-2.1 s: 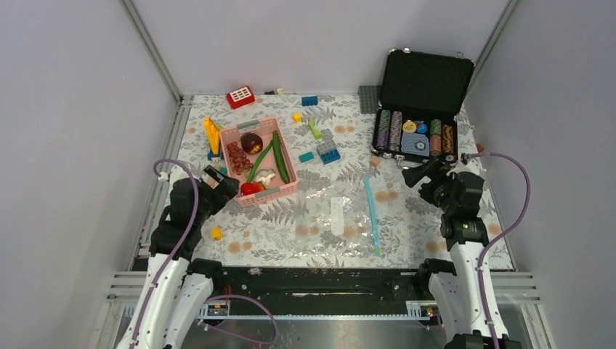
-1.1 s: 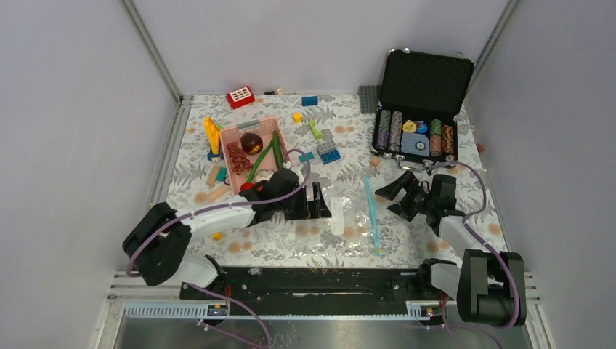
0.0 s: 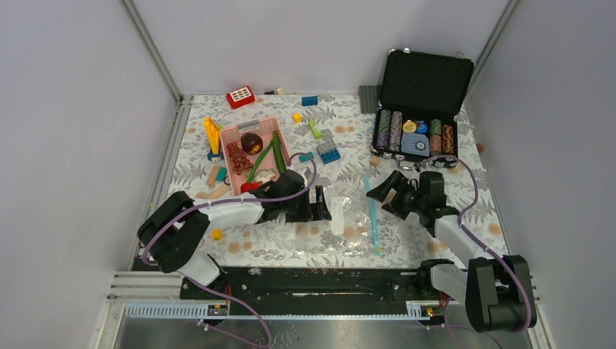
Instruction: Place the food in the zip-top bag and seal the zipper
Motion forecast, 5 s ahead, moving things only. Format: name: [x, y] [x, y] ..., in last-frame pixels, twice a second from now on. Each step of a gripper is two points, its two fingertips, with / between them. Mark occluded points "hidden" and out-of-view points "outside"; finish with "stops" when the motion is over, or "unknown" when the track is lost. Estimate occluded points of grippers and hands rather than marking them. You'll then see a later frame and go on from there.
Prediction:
clear zip-top bag with blue zipper: [339, 219] [339, 219] [339, 219] [339, 218] [340, 212] [345, 192] [346, 198] [337, 206] [334, 208] stops
robot's left gripper: [308, 220]/[331, 218] [308, 219]/[331, 217] [308, 219]/[331, 217] [308, 219]/[331, 217] [310, 218]/[332, 216] [307, 208]/[329, 207] [310, 166]/[335, 163] [322, 172]/[348, 169] [325, 176]/[349, 174] [337, 180]/[338, 180] [334, 176]/[335, 176]
robot's right gripper: [367, 194]/[382, 206] [361, 197]/[375, 209] [361, 197]/[374, 208] [356, 199]/[369, 208] [356, 209]/[358, 210] [364, 183]/[364, 183] [357, 192]/[357, 192] [347, 198]/[347, 198] [344, 199]/[344, 199] [340, 200]/[341, 200] [341, 195]/[365, 183]

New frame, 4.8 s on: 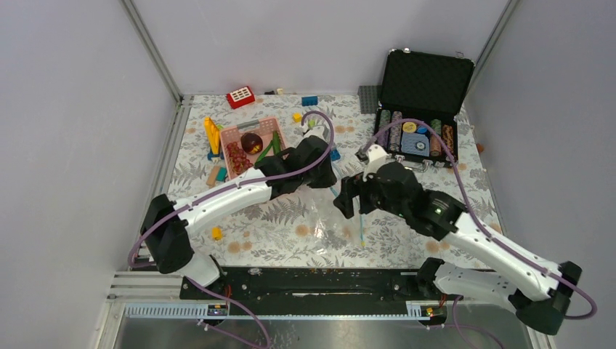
clear zip-top bag with blue zipper: [332, 210] [326, 204] [323, 207] [325, 211] [349, 204] [371, 198] [355, 200] [351, 202] [345, 194] stops
robot's left gripper: [335, 180]/[336, 179] [334, 175]/[334, 175] [332, 179]/[332, 179] [332, 181]/[332, 181] [340, 193]/[340, 193] [344, 185]/[344, 185] [317, 176]/[324, 178] [313, 170]/[337, 180] [258, 147]/[284, 139] [243, 140]/[266, 130] [246, 147]/[263, 140]
robot's right gripper: [334, 201]/[356, 190] [339, 191]/[363, 182] [336, 191]/[360, 181] [337, 191]/[359, 185] [370, 181]/[373, 180] [397, 161]/[397, 161] [370, 184]/[370, 184] [362, 180]/[362, 180] [356, 168]/[356, 168] stops

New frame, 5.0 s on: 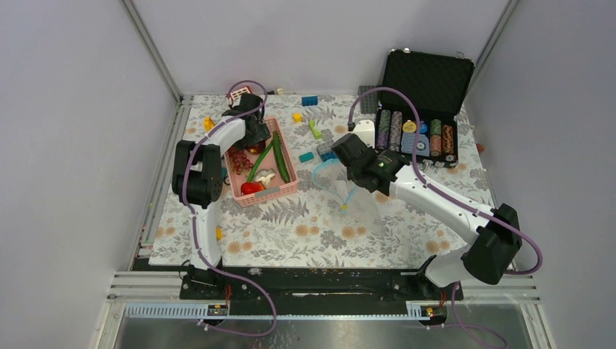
dark red round fruit: [255, 144] [265, 139] [296, 154] [327, 179] [355, 202] stops
bunch of red grapes: [239, 158] [239, 158] [239, 158] [239, 158] [239, 158] [239, 158] [239, 158] [239, 158] [244, 158] [249, 159] [257, 157]
robot's left gripper: [246, 147]/[263, 140] [252, 146]/[269, 136] [319, 163]/[334, 163] [326, 185]/[345, 189] [316, 176]/[338, 181] [252, 156]/[278, 149] [241, 149]/[264, 145] [233, 158]/[253, 156] [234, 163]/[250, 160] [247, 159]/[248, 159] [250, 152]/[252, 151]

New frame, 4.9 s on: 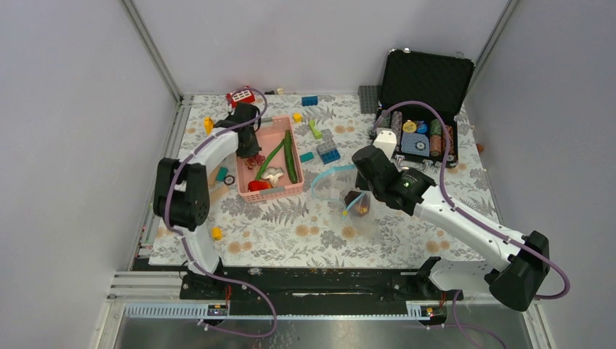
bunch of red grapes: [253, 157] [291, 155] [328, 167] [340, 187] [339, 190] [338, 193] [343, 189] [348, 196] [353, 207] stops
robot's left gripper: [250, 155]/[252, 155] [263, 136]/[265, 135] [328, 177]/[330, 178] [339, 194]/[340, 195] [339, 195]/[340, 196] [340, 197]/[342, 197] [341, 194]/[343, 194] [334, 193]/[355, 197] [317, 177]/[340, 188] [265, 157]/[291, 157] [260, 166]/[282, 165]
robot's right gripper: [362, 174]/[362, 174] [362, 174]/[362, 174] [359, 173]/[359, 173] [353, 176]/[353, 176] [348, 177]/[348, 177] [345, 179]/[345, 179] [347, 177]/[347, 177] [352, 177]/[352, 177] [357, 180]/[357, 180] [368, 179]/[368, 179] [367, 180]/[367, 180]

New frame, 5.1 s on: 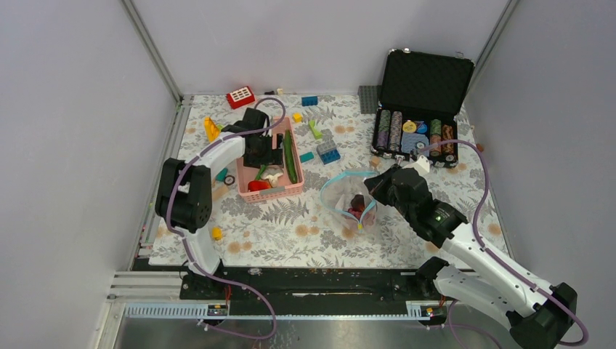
white garlic: [273, 177] [270, 178] [269, 179] [269, 179] [269, 178] [268, 178] [272, 175] [280, 171] [316, 169] [335, 194] [345, 208]
robot's left gripper: [261, 167]/[282, 166] [263, 173]/[279, 172] [263, 174]/[276, 173] [262, 166]/[271, 166] [259, 163]/[270, 162] [259, 178]/[274, 177] [271, 176]/[272, 176] [268, 164]/[270, 164] [321, 169]/[324, 170] [336, 189]/[354, 201] [324, 175]/[345, 188]

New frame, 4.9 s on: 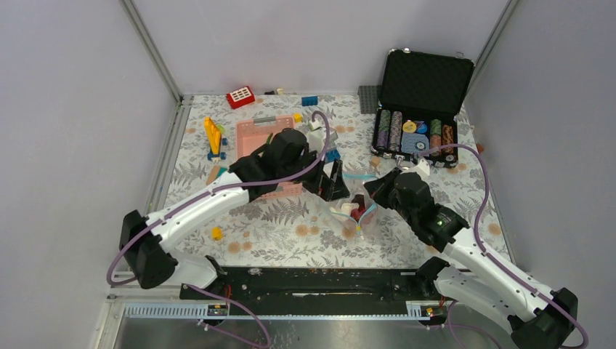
dark green cucumber: hidden hidden [292, 157] [292, 157] [288, 156] [282, 155] [276, 149] [309, 155] [342, 161] [343, 174] [344, 187]
robot's left gripper: [329, 180]/[349, 193] [265, 150]/[291, 146] [269, 160]/[289, 152] [280, 163]/[293, 157] [283, 161]/[294, 156] [284, 162]/[289, 160] [272, 147]/[278, 145] [301, 145]/[307, 146] [341, 163]/[346, 165] [346, 190]/[351, 193] [344, 192]/[350, 193]

